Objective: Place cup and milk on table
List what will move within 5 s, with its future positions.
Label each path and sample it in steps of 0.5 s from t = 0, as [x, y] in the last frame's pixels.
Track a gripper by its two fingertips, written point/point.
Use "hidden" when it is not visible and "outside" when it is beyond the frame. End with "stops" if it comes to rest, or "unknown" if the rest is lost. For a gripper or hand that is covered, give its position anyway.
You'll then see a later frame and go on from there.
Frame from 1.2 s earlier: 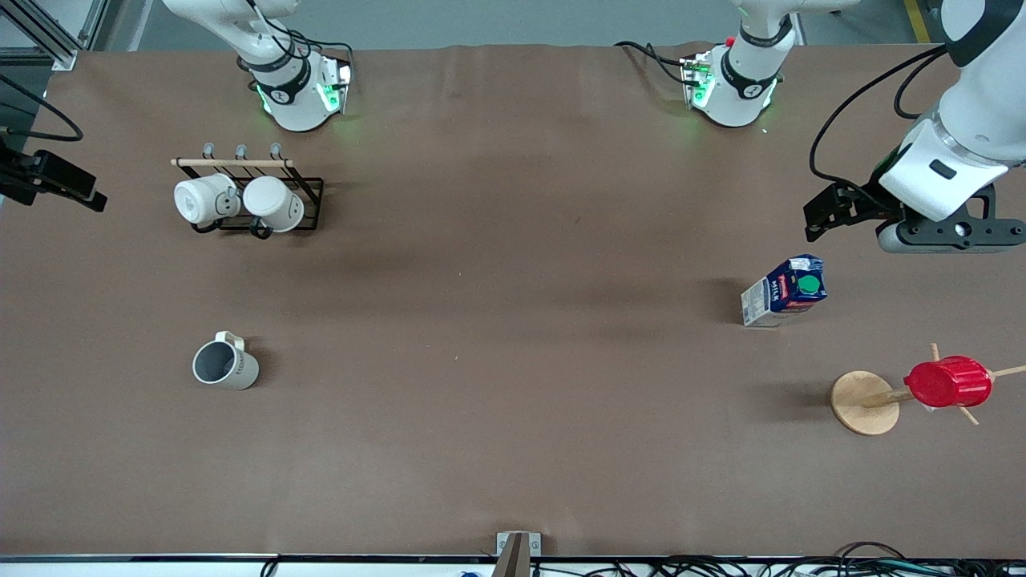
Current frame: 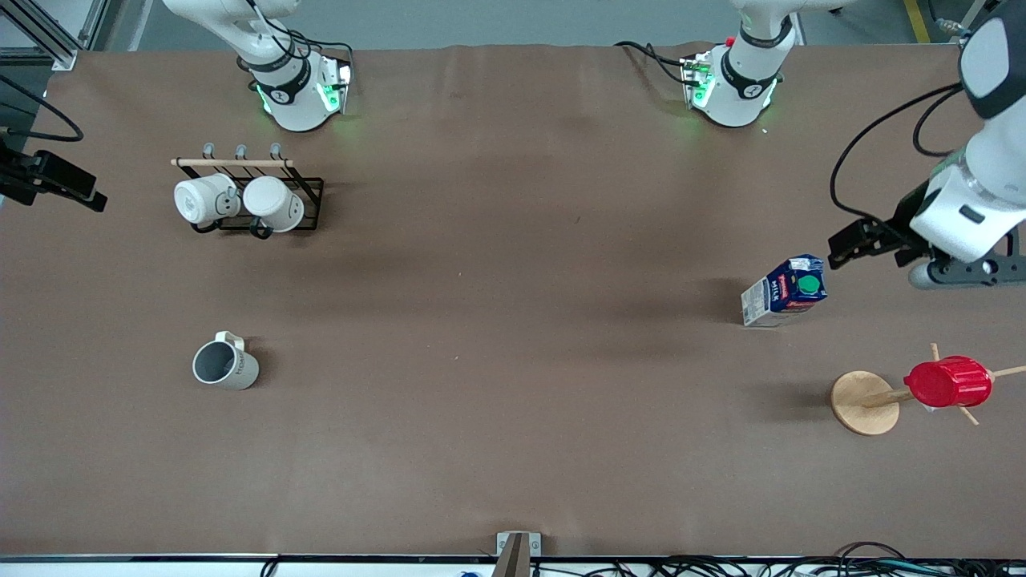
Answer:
grey mug: [226, 362] [226, 362] [226, 362] [226, 362] [226, 362] [233, 361] [293, 350] [382, 334] [476, 321] [500, 319] [518, 317]
blue and white milk carton: [784, 292] [784, 292] [784, 292] [784, 292] [784, 292] [784, 292] [785, 292] [785, 293] [774, 316] [723, 326] [667, 329]
robot's left gripper: [833, 263]/[894, 260] [835, 293]/[889, 291] [805, 295]/[856, 294] [786, 293]/[833, 292] [781, 290]/[826, 289] [783, 287]/[824, 287] [788, 287]/[821, 288] [794, 289]/[814, 290] [787, 308]/[808, 310] [756, 325]/[778, 328] [675, 322]/[696, 322]
robot's right gripper: [37, 200]/[103, 206] [56, 243]/[119, 247] [134, 337]/[186, 335] [168, 367]/[216, 361] [182, 368]/[224, 363] [212, 369]/[218, 368] [238, 358]/[240, 358] [362, 333]/[364, 333] [456, 321]/[458, 321] [492, 319]/[494, 319] [493, 314]/[507, 319]

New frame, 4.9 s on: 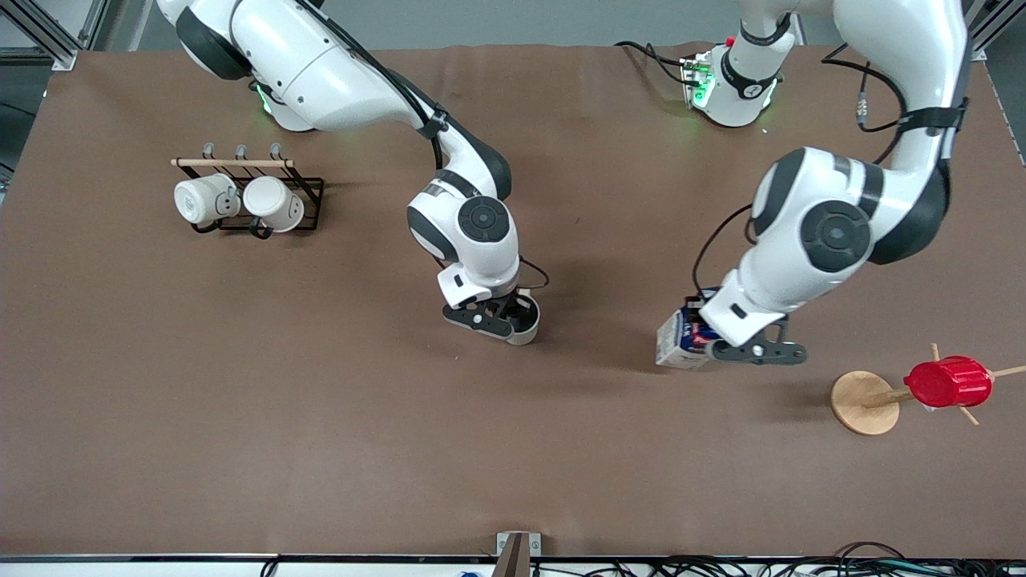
blue and white milk carton: [688, 333] [620, 320] [583, 303] stops
robot's left gripper: [698, 323]/[720, 325] [625, 308]/[646, 308] [581, 295]/[601, 294] [579, 296]/[599, 297] [575, 298]/[595, 298] [567, 294]/[587, 294] [553, 295]/[602, 297] [603, 292]/[659, 288] [693, 251]/[754, 247] [761, 232]/[824, 233] [809, 232]/[873, 235]
robot's right gripper: [497, 314]/[503, 316] [460, 312]/[496, 326] [262, 303]/[315, 324] [76, 248]/[141, 258] [43, 215]/[113, 219] stops

